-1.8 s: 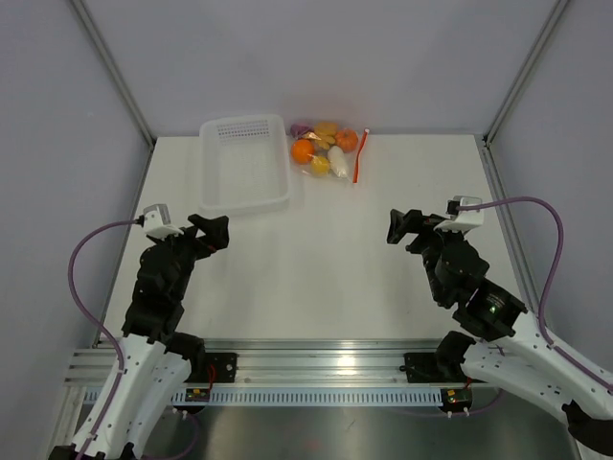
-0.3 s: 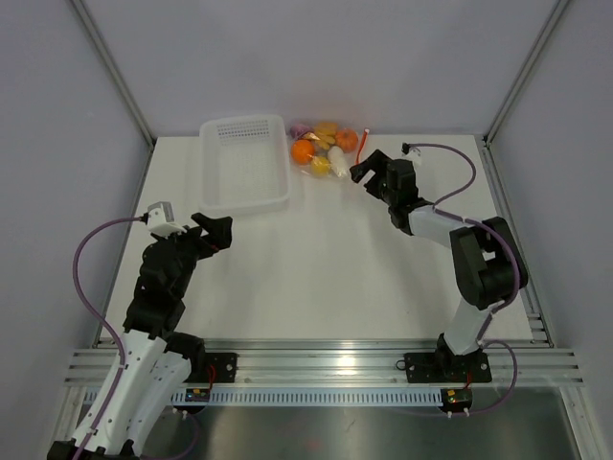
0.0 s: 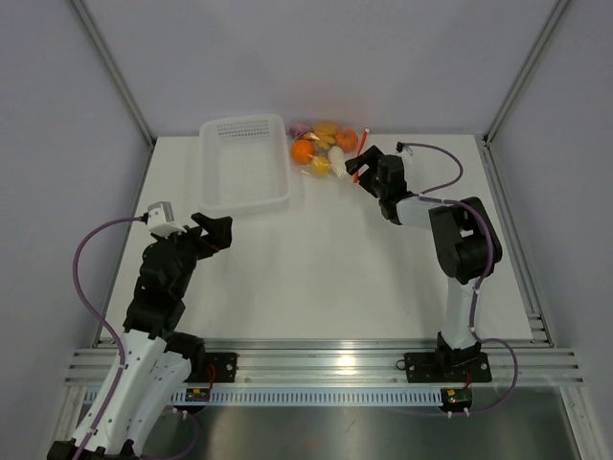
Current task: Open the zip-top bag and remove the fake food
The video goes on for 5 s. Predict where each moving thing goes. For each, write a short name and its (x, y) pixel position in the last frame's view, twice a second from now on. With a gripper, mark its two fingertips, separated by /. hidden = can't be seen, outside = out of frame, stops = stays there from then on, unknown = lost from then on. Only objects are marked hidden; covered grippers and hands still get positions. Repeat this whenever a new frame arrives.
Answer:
clear zip-top bag of fake food with orange zipper: (327, 151) (327, 151) (331, 154) (339, 190) (347, 226) stops
robot's left gripper: (202, 227)/(229, 217) (202, 227)/(230, 217) (203, 227)/(231, 217) (211, 226)/(238, 218) (215, 223)/(241, 218) (236, 223)/(263, 224) (270, 232)/(301, 244) (266, 227)/(298, 239) (267, 226)/(299, 240) (298, 232)/(325, 259) (293, 230)/(323, 254)
robot's right gripper: (348, 163)/(364, 178) (350, 172)/(355, 178) (355, 176)/(355, 176) (356, 193)/(356, 193) (340, 225)/(361, 228) (360, 221)/(388, 228) (387, 222)/(407, 241) (379, 226)/(391, 242) (377, 232)/(379, 234) (373, 222)/(379, 228) (374, 234)/(386, 248)

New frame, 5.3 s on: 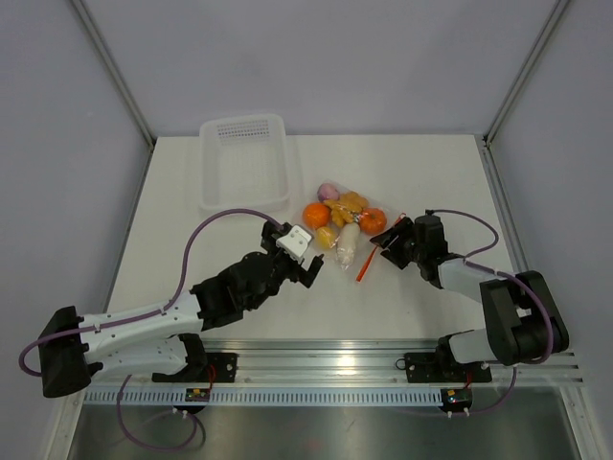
clear zip-top bag of fake food with orange zipper: (346, 226) (343, 225) (341, 222) (348, 224) (343, 226) (338, 227) (330, 228) (326, 232) (322, 233) (318, 232) (315, 231)
robot's left gripper: (292, 231)/(322, 254) (305, 239)/(331, 266) (318, 249)/(340, 281) (330, 255)/(349, 287) (330, 241)/(340, 253) (324, 244)/(324, 244) (306, 233)/(306, 233) (296, 237)/(298, 238) (287, 235)/(290, 237) (284, 232)/(285, 233) (282, 231)/(283, 231)
robot's right gripper: (372, 240)/(382, 252) (365, 244)/(365, 244) (361, 232)/(361, 232) (361, 226)/(361, 226) (351, 233)/(351, 233) (351, 229)/(356, 231) (355, 231)/(376, 227) (359, 227)/(380, 216) (362, 214)/(374, 203) (356, 204)/(364, 194) (349, 198)/(352, 191)

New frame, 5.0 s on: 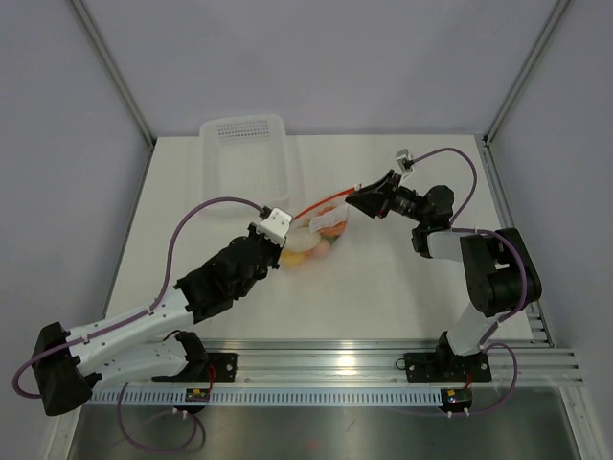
clear zip-top bag of fake food with orange zipper: (315, 231) (315, 234) (317, 247) (311, 258) stops
robot's left gripper: (281, 231)/(282, 231) (271, 229)/(279, 233) (270, 221)/(297, 240) (300, 211)/(322, 236) (314, 220)/(326, 236) (315, 227)/(323, 238) (319, 232)/(322, 237) (317, 230)/(323, 239) (319, 233)/(322, 238) stops
robot's right gripper: (346, 198)/(348, 194) (341, 206)/(341, 206) (332, 217)/(332, 217) (319, 233)/(319, 233) (310, 242)/(310, 242) (311, 242)/(311, 242) (311, 241)/(311, 241) (312, 242)/(312, 242) (312, 242)/(312, 242) (314, 244)/(314, 244) (321, 240)/(321, 240)

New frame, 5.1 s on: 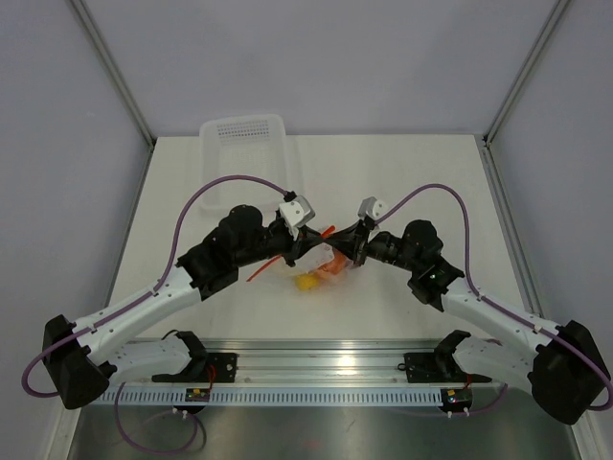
clear zip-top bag of fake food with orange zipper: (311, 260) (323, 254) (337, 245) (357, 237) (358, 235) (359, 234) (358, 233) (356, 234) (353, 234) (334, 232) (314, 232)
robot's left gripper: (321, 237)/(322, 238) (316, 236)/(316, 238) (314, 238)/(315, 239) (314, 239)/(315, 240) (312, 237)/(317, 244) (286, 221)/(310, 243) (298, 201)/(320, 219) (317, 207)/(329, 221) (328, 223)/(330, 225) (319, 217)/(319, 217) (289, 208)/(289, 208)
robot's right gripper: (324, 237)/(324, 237) (341, 224)/(341, 224) (362, 210)/(362, 210) (390, 200)/(390, 200) (400, 202)/(400, 202) (393, 201)/(393, 201) (385, 204)/(385, 204) (382, 206)/(382, 206) (377, 206)/(377, 206) (371, 200)/(382, 198) (329, 206)/(348, 206)

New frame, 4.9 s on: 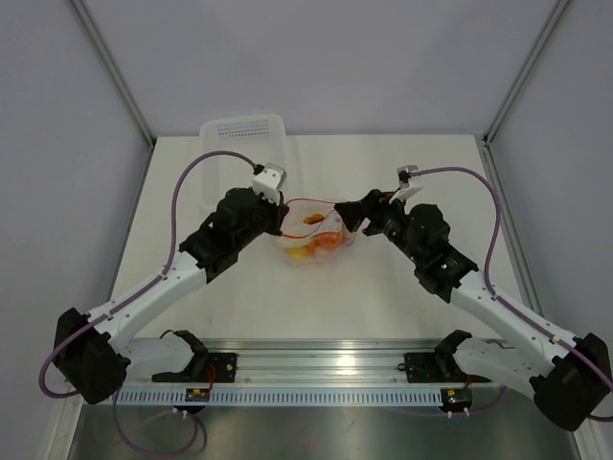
clear zip-top bag of fake food with orange zipper: (315, 231) (312, 233) (312, 233) (309, 233) (306, 232) (298, 230) (308, 237) (314, 241) stops
robot's left gripper: (288, 208)/(288, 208) (290, 211)/(290, 211) (289, 211)/(289, 211) (289, 211)/(289, 211) (289, 211)/(289, 211) (273, 203)/(273, 203) (286, 207)/(286, 207) (301, 218)/(301, 218) (303, 219)/(303, 219) (304, 221)/(304, 221) (311, 223)/(311, 223)
robot's right gripper: (338, 204)/(356, 202) (326, 217)/(349, 222) (318, 223)/(345, 231) (309, 231)/(331, 240) (320, 224)/(328, 228) (316, 217)/(316, 217) (325, 231)/(325, 231) (339, 260)/(349, 265) (337, 254)/(347, 259) (314, 246)/(325, 251) (304, 240)/(318, 248)

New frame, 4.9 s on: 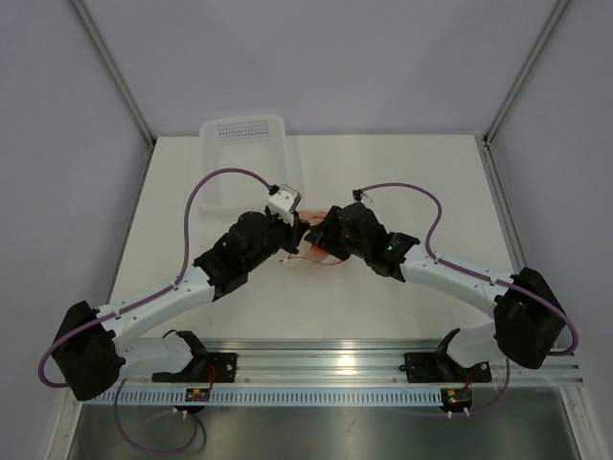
clear zip-top bag of fake food with orange zipper: (316, 239) (315, 240) (327, 238) (337, 240) (336, 242) (334, 245) (333, 246) (333, 245) (339, 237) (346, 229) (356, 240)
robot's left gripper: (309, 223)/(309, 223) (312, 224)/(312, 224) (312, 225)/(312, 225) (314, 226)/(314, 226) (313, 226)/(313, 226) (313, 226)/(313, 226) (313, 224)/(313, 224) (313, 224)/(313, 224) (309, 222)/(318, 228) (311, 218)/(332, 237) (329, 223)/(342, 241)
robot's right gripper: (307, 237)/(320, 244) (295, 240)/(312, 253) (303, 238)/(322, 250) (314, 243)/(334, 245) (302, 255)/(316, 265) (323, 241)/(340, 237) (336, 236)/(357, 221) (334, 223)/(346, 214) (346, 216)/(346, 216) (367, 206)/(367, 206) (362, 212)/(362, 212)

